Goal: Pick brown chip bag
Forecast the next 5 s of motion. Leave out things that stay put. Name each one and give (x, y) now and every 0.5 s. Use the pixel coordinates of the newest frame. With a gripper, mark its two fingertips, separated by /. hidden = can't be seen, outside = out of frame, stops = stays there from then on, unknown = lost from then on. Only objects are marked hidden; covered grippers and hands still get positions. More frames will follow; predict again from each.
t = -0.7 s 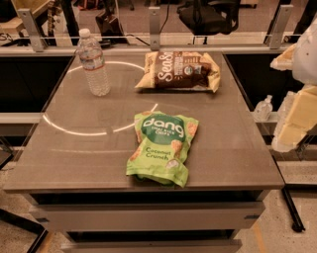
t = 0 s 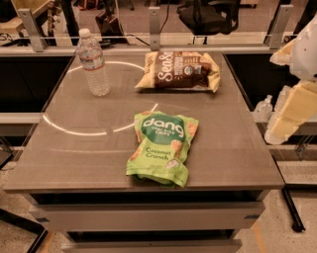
robot gripper: (270, 139)/(272, 59) (262, 130)/(275, 56) (254, 120)/(278, 53) (240, 109)/(270, 51) (230, 98)/(266, 48) (229, 95)/(266, 49) (228, 92)/(265, 49) (224, 89)/(260, 48) (212, 89)/(246, 46) (201, 90)/(235, 46) (193, 90)/(227, 48)

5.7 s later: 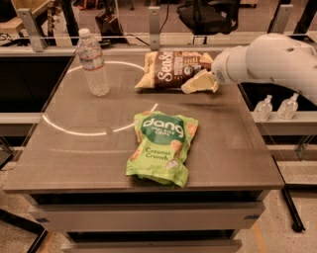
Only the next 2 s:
brown chip bag: (179, 72) (179, 72) (176, 71) (173, 69) (172, 67)
robot gripper: (184, 89)/(217, 51) (183, 88)/(212, 54) (184, 82)/(200, 64) (184, 79)/(197, 65) (185, 74)/(197, 62)

